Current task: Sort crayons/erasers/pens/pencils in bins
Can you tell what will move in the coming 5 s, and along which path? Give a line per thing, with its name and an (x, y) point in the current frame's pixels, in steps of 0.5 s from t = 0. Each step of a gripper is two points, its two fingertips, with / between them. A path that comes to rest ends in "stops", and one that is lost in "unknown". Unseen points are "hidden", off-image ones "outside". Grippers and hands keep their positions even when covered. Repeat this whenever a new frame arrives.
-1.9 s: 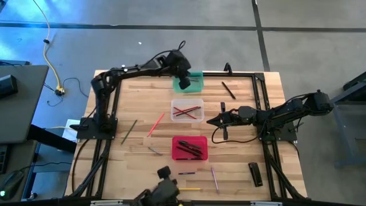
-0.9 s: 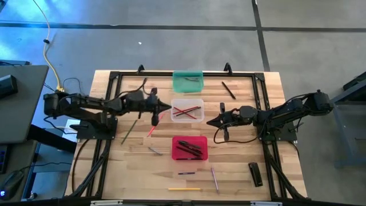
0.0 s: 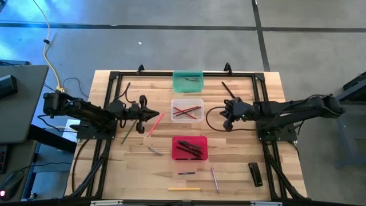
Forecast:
robot's left gripper: (159, 114)/(159, 114) (160, 116)/(160, 116) (163, 126)/(163, 126) (150, 131)/(151, 132) (148, 131)/(151, 135) (147, 133)/(149, 135) (146, 133)/(146, 133) (140, 127)/(140, 127) (141, 123)/(141, 123) (142, 127)/(142, 127) (145, 136)/(145, 136)
robot's right gripper: (220, 113)/(220, 113) (223, 114)/(225, 110) (213, 118)/(213, 118) (212, 120)/(212, 120) (212, 124)/(212, 124) stops

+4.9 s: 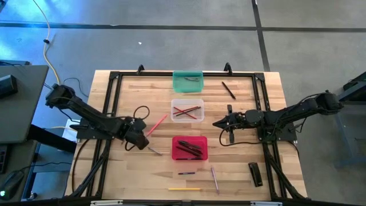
pink pencil: (157, 125) (158, 126) (158, 127) (158, 128) (150, 121) (150, 120) (152, 125) stops
robot's left gripper: (143, 133)/(143, 133) (149, 134)/(151, 138) (148, 134)/(150, 137) (147, 134)/(147, 134) (140, 127)/(140, 127) (140, 126)/(140, 126) (142, 134)/(142, 134) (140, 135)/(141, 138) (140, 134)/(141, 136) (140, 134)/(141, 134) (139, 131)/(139, 131)

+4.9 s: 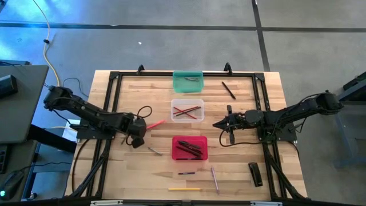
pink pencil: (152, 126) (164, 119) (176, 111) (184, 108) (185, 109) (187, 110) (187, 112) stops
robot's left gripper: (140, 132)/(140, 132) (135, 122)/(135, 122) (154, 111)/(154, 111) (172, 111)/(172, 111) (175, 112)/(175, 112) (176, 111)/(177, 112) (177, 108)/(177, 109) (181, 111)/(181, 111) (174, 124)/(174, 124) (159, 145)/(159, 145) (155, 149)/(154, 153)

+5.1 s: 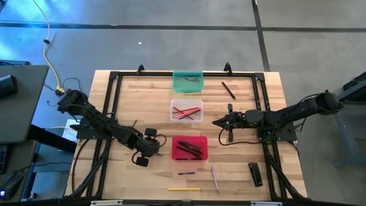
gray crayon: (155, 151) (155, 151) (155, 151) (155, 151) (157, 146) hidden hidden hidden hidden (188, 82) (188, 83)
robot's left gripper: (156, 148)/(155, 152) (156, 148)/(155, 151) (156, 150)/(155, 152) (156, 150)/(155, 152) (157, 146)/(157, 146) (159, 131)/(159, 131) (172, 90)/(172, 90) (185, 74)/(185, 74) (188, 79)/(188, 80) (187, 76)/(188, 78) (189, 81)/(189, 81)

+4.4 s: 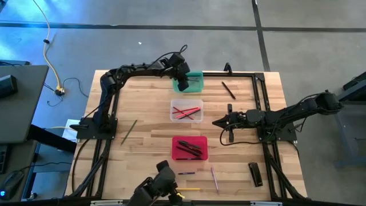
robot's left gripper: (187, 77)/(188, 79) (190, 79)/(190, 79) (176, 98)/(176, 98) (164, 114)/(164, 114) (163, 117)/(163, 117) stops
robot's right gripper: (212, 123)/(212, 123) (212, 122)/(212, 122) (212, 120)/(212, 120) (213, 124)/(213, 124) (213, 135)/(213, 135) (212, 158)/(212, 157) (212, 173)/(217, 170) (210, 177)/(215, 175) (214, 176)/(215, 176) (211, 177)/(213, 176) (211, 161)/(212, 161)

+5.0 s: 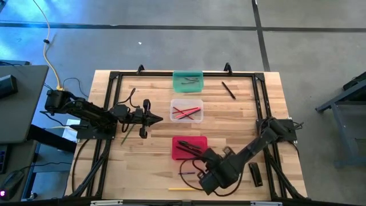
robot's left gripper: (163, 119)/(163, 119) (163, 119)/(163, 119) (163, 119)/(163, 119) (163, 118)/(163, 118) (163, 118)/(163, 118) (163, 118)/(163, 118) (163, 119)/(163, 119) (167, 116)/(167, 116) (168, 121)/(168, 121) (146, 130)/(146, 130) (138, 124)/(138, 124)
robot's right gripper: (211, 161)/(212, 161) (187, 144)/(188, 143) (181, 148)/(181, 147) (187, 151)/(187, 150) (187, 151)/(188, 147) (187, 137)/(187, 137) (193, 124)/(193, 124) (205, 119)/(205, 119) (207, 119)/(207, 119) (208, 123)/(208, 123) (208, 123)/(208, 123)

